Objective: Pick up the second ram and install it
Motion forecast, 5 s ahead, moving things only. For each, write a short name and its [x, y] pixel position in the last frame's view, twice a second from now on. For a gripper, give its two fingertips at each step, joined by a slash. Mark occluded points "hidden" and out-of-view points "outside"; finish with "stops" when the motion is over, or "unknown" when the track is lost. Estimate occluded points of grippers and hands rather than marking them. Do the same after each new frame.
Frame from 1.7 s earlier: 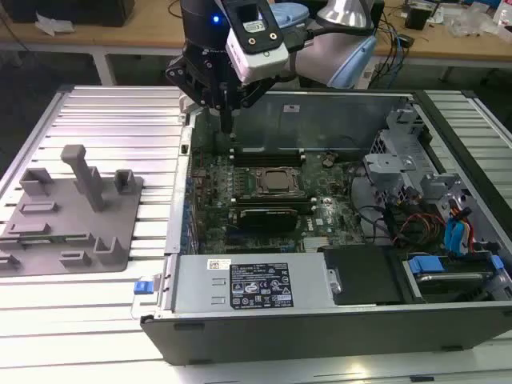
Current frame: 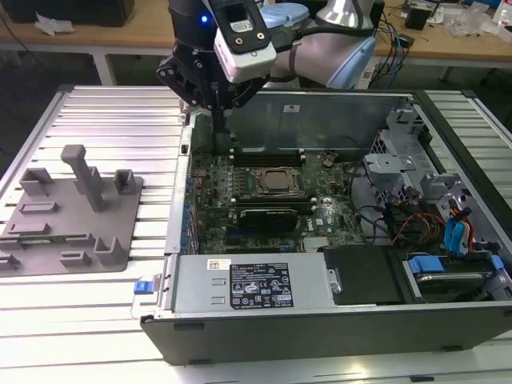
gripper: [215, 142]/[215, 142] [205, 142]/[205, 142] [192, 143]/[192, 143] [181, 143]/[181, 143] [165, 143]/[165, 143] [145, 143]/[145, 143] [128, 144]/[128, 144] [109, 144]/[109, 144] [96, 145]/[96, 145] [83, 145]/[83, 145] [73, 145]/[73, 145]

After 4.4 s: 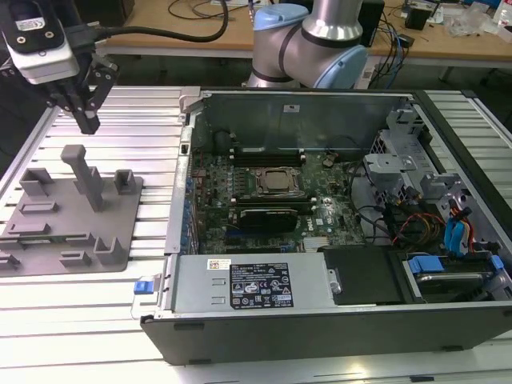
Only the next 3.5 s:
gripper: [85, 145]/[85, 145] [75, 145]/[75, 145] [65, 146]/[65, 146] [50, 146]/[50, 146] [39, 146]/[39, 146] [30, 147]/[30, 147] [17, 148]/[17, 148] [12, 153]/[12, 153]

